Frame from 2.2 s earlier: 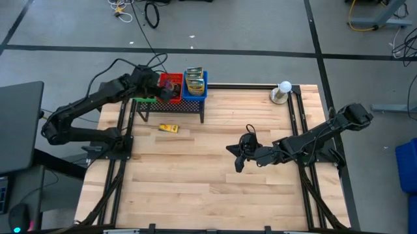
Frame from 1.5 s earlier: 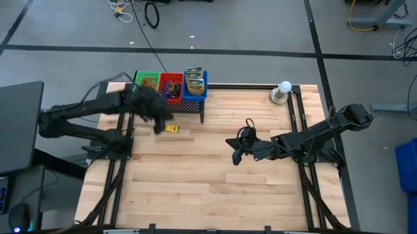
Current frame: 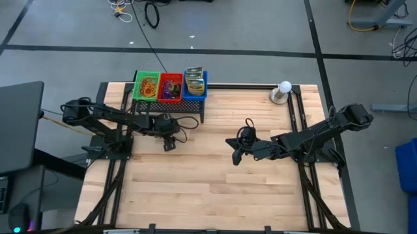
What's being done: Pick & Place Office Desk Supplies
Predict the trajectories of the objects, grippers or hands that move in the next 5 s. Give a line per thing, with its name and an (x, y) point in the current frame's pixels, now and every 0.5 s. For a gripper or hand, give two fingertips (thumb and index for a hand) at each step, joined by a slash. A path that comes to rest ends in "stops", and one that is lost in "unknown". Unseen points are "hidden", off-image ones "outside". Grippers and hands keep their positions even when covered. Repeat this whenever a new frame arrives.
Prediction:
small yellow packet: hidden (179, 144) (178, 145) (175, 146) (172, 147) (173, 148) (175, 148) (185, 142) (189, 141) (192, 142) (193, 143)
robot's left gripper: (173, 130)/(176, 138) (180, 142)/(179, 150) (176, 142)/(174, 151) (174, 141)/(172, 150) (170, 143)/(167, 152) (170, 143)/(169, 151) (171, 144)/(169, 153) (179, 142)/(179, 145) (186, 142)/(187, 145) stops
robot's right gripper: (226, 141)/(226, 141) (225, 143)/(225, 143) (225, 146)/(225, 145) (225, 146)/(225, 146) (225, 145)/(225, 145) (225, 146)/(225, 146) (225, 150)/(225, 150) (222, 146)/(223, 145) (206, 141)/(209, 142) (200, 141)/(203, 143) (196, 141)/(199, 143)

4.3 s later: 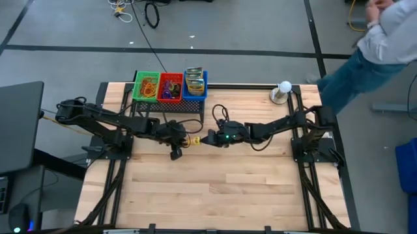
small yellow packet: (191, 141) (193, 142) (194, 143) (193, 132) (192, 121) (199, 88) (200, 87) (199, 90) stops
hand on the left: (377, 3)/(374, 5) outside (377, 6)/(374, 10) (389, 13)/(387, 17) (402, 21)/(399, 25) (406, 22)/(403, 25) (407, 24)/(404, 27) (410, 27)/(407, 30) (412, 29)/(409, 32) stops
hand on the right: (375, 5)/(371, 3) (364, 1)/(360, 2) (384, 8)/(379, 12) (395, 17)/(390, 21) (406, 27)/(400, 29) (409, 28)/(404, 29) (410, 29)/(406, 31) (413, 31)/(409, 33) outside outside outside
robot's left gripper: (187, 142)/(187, 145) (188, 143)/(189, 146) (189, 142)/(189, 145) (186, 135)/(187, 141) (174, 113)/(176, 121) (164, 111)/(164, 112) stops
robot's right gripper: (200, 141)/(204, 143) (199, 139)/(202, 141) (196, 142)/(198, 143) (195, 139)/(195, 139) (196, 125)/(196, 126) (205, 84)/(206, 84) (203, 89)/(204, 88) (202, 90)/(203, 89) (202, 91)/(206, 87) (208, 93)/(208, 93) (208, 93)/(208, 92)

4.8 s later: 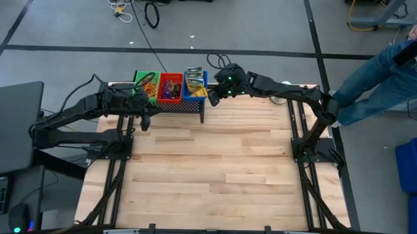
hand on the left: (413, 30)/(410, 33) (412, 29)/(410, 33) (411, 16)/(409, 19) (410, 5)/(408, 8) outside outside outside outside (411, 10)/(409, 14) outside outside
robot's left gripper: (163, 110)/(163, 111) (166, 105)/(166, 105) (176, 110)/(176, 110) (172, 108)/(172, 108) (157, 102)/(157, 102) (160, 109)/(160, 109) (163, 115)/(163, 115) (164, 120)/(164, 120) stops
robot's right gripper: (208, 93)/(209, 92) (209, 90)/(209, 89) (222, 109)/(222, 109) (252, 115)/(253, 115) (272, 112)/(272, 112) (267, 113)/(267, 113) (264, 115)/(264, 115) (262, 119)/(262, 118) stops

